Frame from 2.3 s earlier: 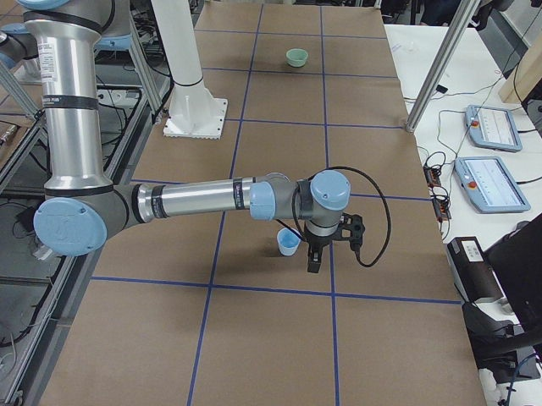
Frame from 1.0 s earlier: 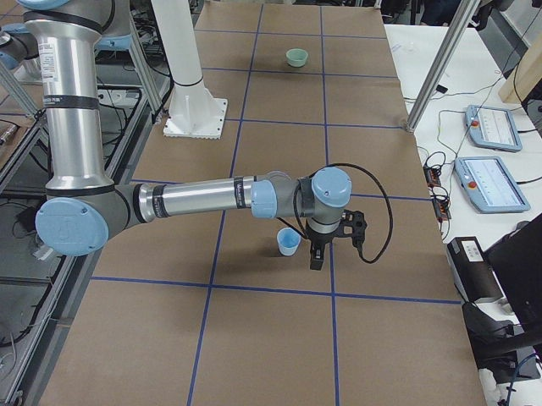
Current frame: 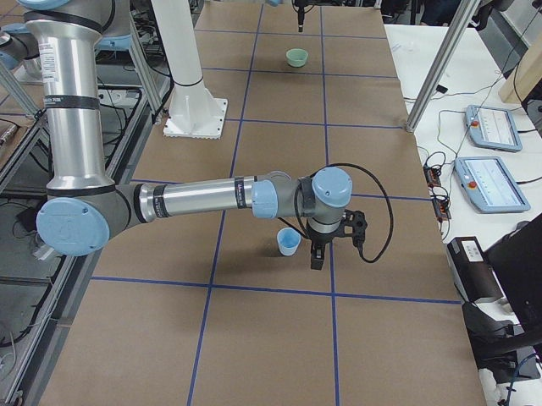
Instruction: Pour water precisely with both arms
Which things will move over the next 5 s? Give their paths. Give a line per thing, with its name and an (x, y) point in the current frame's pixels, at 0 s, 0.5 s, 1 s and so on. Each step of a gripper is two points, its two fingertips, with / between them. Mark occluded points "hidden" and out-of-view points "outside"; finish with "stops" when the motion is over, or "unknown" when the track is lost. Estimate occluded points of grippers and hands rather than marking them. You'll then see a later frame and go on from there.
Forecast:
light green bowl: (296, 58) (296, 58) (296, 58) (297, 58) (299, 59) (309, 61) (314, 74) (314, 93) (315, 113) (314, 118) (313, 119)
robot's left gripper: (304, 27)/(303, 31) (298, 40)/(298, 46) (301, 47)/(300, 53) (300, 51)/(300, 54) (299, 52)/(299, 52) (307, 49)/(307, 50) (314, 76)/(314, 77) (311, 101)/(311, 101) (313, 109)/(313, 109) stops

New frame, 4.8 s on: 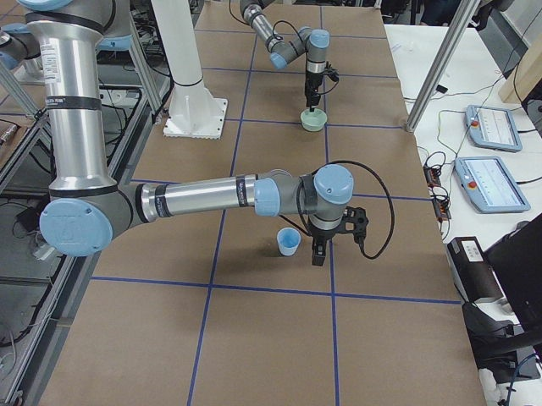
robot's left gripper: (311, 108)/(313, 111) (312, 100)/(317, 107) (316, 81)/(323, 88) (316, 78)/(323, 85) (316, 78)/(323, 86) (316, 79)/(323, 87) (315, 80)/(322, 88) (314, 81)/(321, 88) (314, 81)/(321, 89) (313, 83)/(319, 90) (311, 84)/(317, 92)
robot's right gripper: (317, 232)/(316, 260) (319, 230)/(318, 258) (316, 219)/(314, 247) (294, 217)/(288, 242) (280, 224)/(270, 248) (284, 221)/(272, 243) (285, 212)/(272, 230) (283, 214)/(269, 230) (282, 222)/(268, 236) (282, 225)/(268, 239) (288, 230)/(273, 245)

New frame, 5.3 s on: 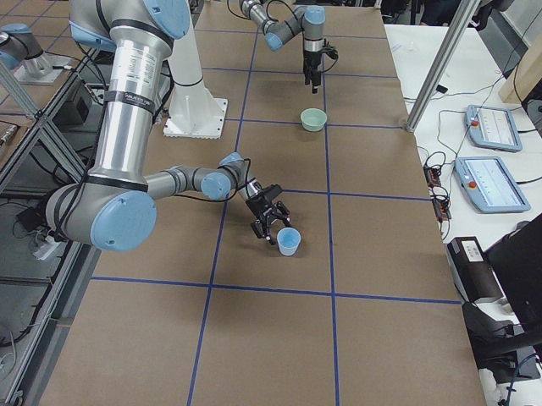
light blue cup: (289, 242) (289, 242) (289, 242) (289, 242) (289, 242) (288, 243) (288, 243) (289, 243) (290, 243) (304, 222) (320, 197)
robot's right gripper: (290, 230)/(275, 245) (291, 234)/(276, 248) (291, 236)/(276, 250) (293, 235)/(278, 249) (294, 238)/(279, 252) (294, 241)/(279, 255) (295, 242)/(280, 256) (296, 243)/(280, 257) (296, 244)/(285, 255) (309, 230)/(299, 240) (327, 197)/(322, 210)

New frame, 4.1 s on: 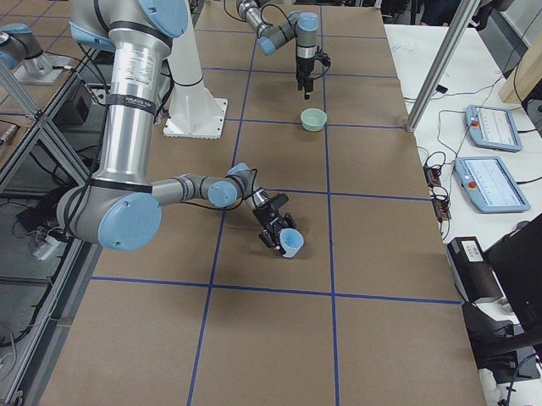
light blue cup: (290, 243) (307, 218) (323, 193) (329, 159) (332, 124) (327, 111) (317, 112) (307, 113) (304, 114) stops
robot's left gripper: (303, 90)/(309, 99) (303, 90)/(309, 99) (305, 88)/(311, 96) (313, 77)/(317, 84) (320, 69)/(323, 76) (324, 63)/(326, 71) (326, 58)/(327, 67) (330, 51)/(330, 60) (331, 45)/(330, 53) stops
robot's right gripper: (297, 243)/(286, 254) (313, 224)/(303, 234) (328, 193)/(323, 206) (333, 155)/(336, 168) (332, 120)/(339, 132) (322, 104)/(331, 113) (313, 103)/(323, 111) (302, 110)/(311, 119) (298, 113)/(308, 121) stops

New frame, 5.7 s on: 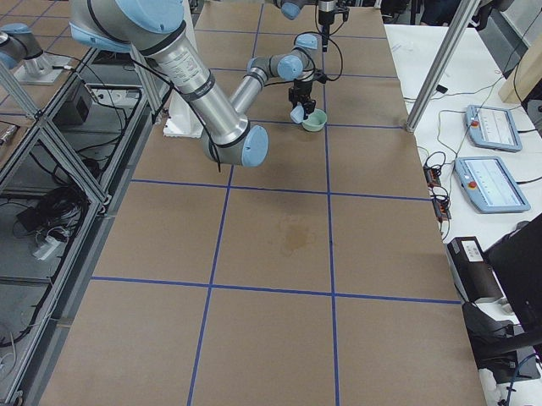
light blue cup: (300, 113) (301, 111) (302, 110) (303, 110) (304, 109) (307, 109) (310, 110) (326, 118) (337, 143) (320, 164) (303, 185)
robot's right gripper: (294, 113)/(304, 119) (295, 111)/(305, 118) (297, 110)/(307, 117) (297, 111)/(307, 117) (299, 110)/(309, 116) (301, 108)/(310, 115) (307, 108)/(314, 116) (322, 118)/(327, 127) (338, 145)/(336, 157) (332, 190)/(324, 202) (315, 199)/(305, 211)

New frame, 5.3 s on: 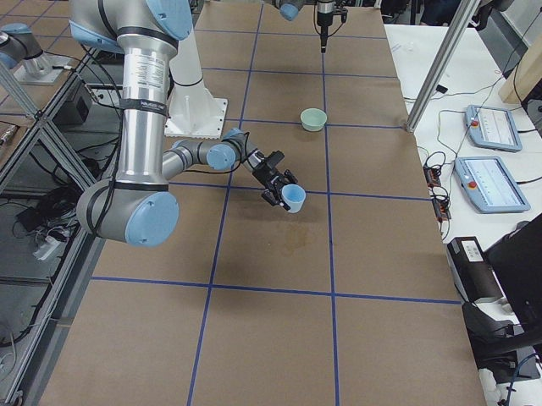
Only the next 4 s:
light blue cup: (293, 198) (288, 198) (283, 198) stops
robot's right gripper: (301, 198)/(290, 210) (288, 197)/(278, 208) (288, 197)/(279, 208) (288, 198)/(279, 209) (288, 196)/(276, 209) (288, 194)/(275, 207) (284, 188)/(271, 201) (279, 181)/(266, 194) (278, 156)/(265, 166)

